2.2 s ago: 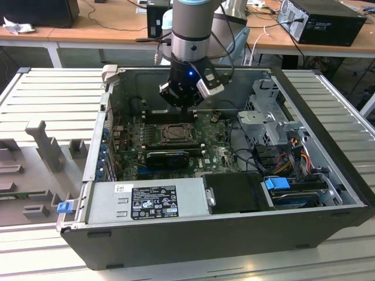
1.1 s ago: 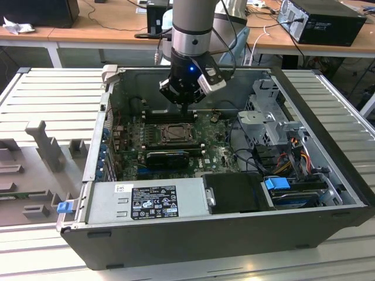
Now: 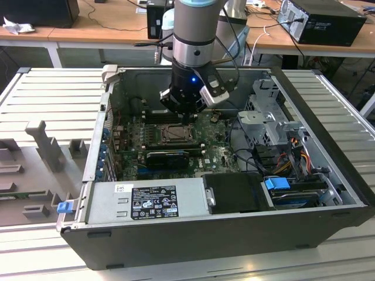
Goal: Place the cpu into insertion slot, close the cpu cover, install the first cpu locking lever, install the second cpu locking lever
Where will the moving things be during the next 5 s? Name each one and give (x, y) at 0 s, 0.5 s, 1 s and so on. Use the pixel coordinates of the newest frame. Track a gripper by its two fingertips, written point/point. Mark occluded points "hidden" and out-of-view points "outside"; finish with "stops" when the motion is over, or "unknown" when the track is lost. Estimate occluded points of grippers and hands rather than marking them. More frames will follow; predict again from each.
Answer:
metal cpu locking lever: (183, 137) (183, 137) (183, 137) (183, 138) (180, 139) (179, 139) (178, 140) (177, 141) stops
gripper: (185, 124)/(185, 124) (185, 131)/(185, 131) (184, 132)/(184, 132) (182, 135)/(182, 135) (178, 136)/(177, 136) (174, 138)/(174, 138) (173, 139)/(173, 139) (170, 140)/(169, 140) (163, 140)/(163, 140) stops

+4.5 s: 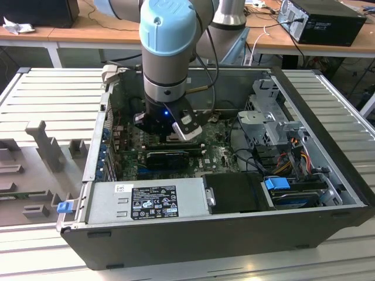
gripper: (163, 140)/(163, 140) (163, 141)/(162, 141) (162, 140)/(162, 140) (162, 141)/(161, 141) (161, 142)/(161, 142) (160, 141)/(160, 141) (160, 138)/(160, 138) (160, 131)/(160, 131) (160, 127)/(160, 127) (170, 126)/(170, 126) (174, 128)/(174, 128)

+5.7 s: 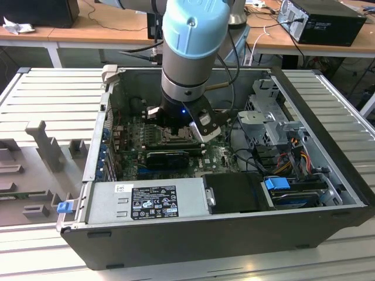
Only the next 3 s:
gripper: (175, 134)/(174, 134) (166, 140)/(165, 140) (162, 144)/(162, 144) (161, 145)/(161, 145) (161, 145)/(161, 145) stops

